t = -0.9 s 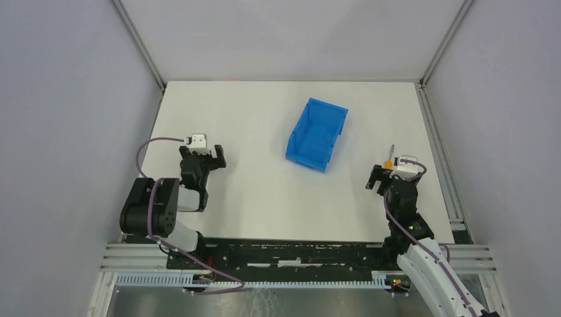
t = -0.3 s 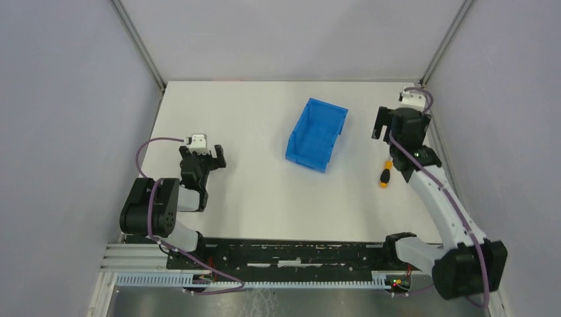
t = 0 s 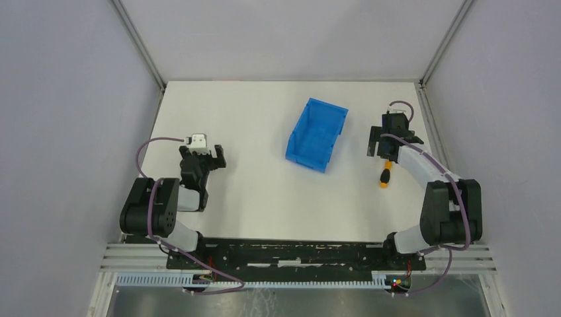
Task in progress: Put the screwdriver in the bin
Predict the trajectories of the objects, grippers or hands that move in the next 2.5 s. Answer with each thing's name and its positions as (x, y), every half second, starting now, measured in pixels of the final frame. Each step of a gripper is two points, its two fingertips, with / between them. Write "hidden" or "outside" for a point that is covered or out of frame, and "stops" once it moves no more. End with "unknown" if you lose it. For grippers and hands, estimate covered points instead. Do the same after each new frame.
orange and black screwdriver: (387, 168) (377, 162) (343, 142) (316, 128) (316, 138) (316, 139)
right gripper: (371, 154)/(405, 158) (373, 163)/(382, 164) (339, 144)/(348, 145) (310, 129)/(321, 129) (308, 136)/(335, 135) (343, 159)/(379, 159)

